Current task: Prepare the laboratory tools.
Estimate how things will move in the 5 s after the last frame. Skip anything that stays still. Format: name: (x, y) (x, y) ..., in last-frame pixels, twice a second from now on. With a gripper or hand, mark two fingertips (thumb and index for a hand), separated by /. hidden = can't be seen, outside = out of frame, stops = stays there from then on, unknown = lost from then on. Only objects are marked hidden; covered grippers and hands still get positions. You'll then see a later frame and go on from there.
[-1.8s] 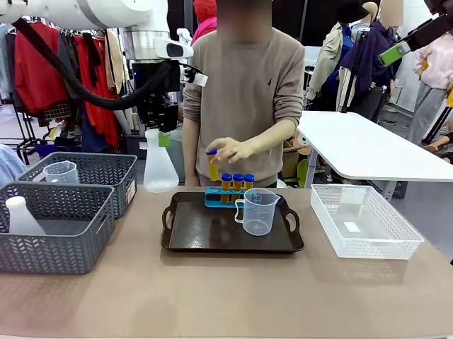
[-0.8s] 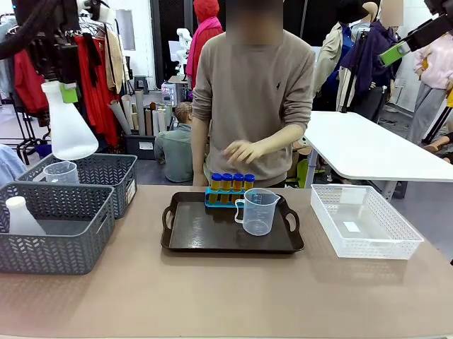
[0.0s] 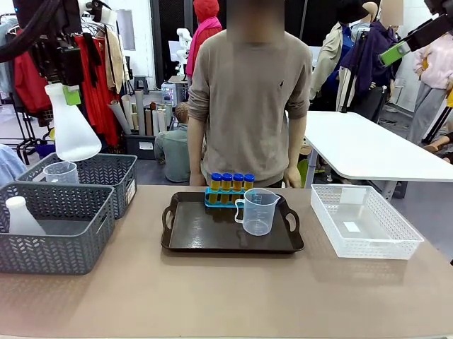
translucent white conical flask: (73, 126) (98, 136) (156, 155) (163, 157) (170, 160) (192, 186) (203, 191) (204, 196) (204, 204) (206, 208) (206, 208)
robot's left gripper: (79, 111)/(69, 107) (107, 124)/(98, 119) (160, 143)/(153, 138) (176, 149)/(169, 143) (176, 151)/(170, 145) (198, 178)/(195, 172) (208, 183)/(205, 177) (208, 188)/(205, 182) (208, 196)/(205, 191) (210, 198)/(207, 192) (213, 196)/(206, 185)

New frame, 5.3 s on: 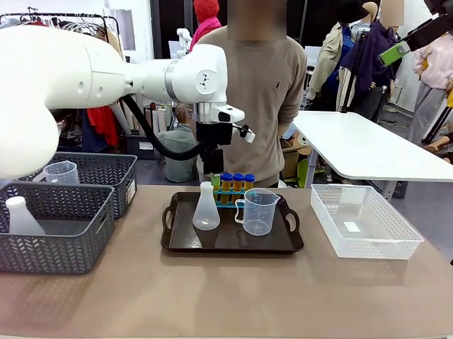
hand on the right: outside outside (278, 184)/(280, 191) (278, 185)/(281, 193) (280, 187)/(283, 195) (281, 189)/(285, 197) stops
robot's left gripper: (214, 188)/(208, 177) (214, 180)/(206, 169) (215, 183)/(207, 172) (214, 179)/(207, 169) (197, 139)/(188, 129) (185, 100)/(173, 93) (152, 80)/(143, 71) (138, 61)/(131, 53) (140, 58)/(134, 50) stops

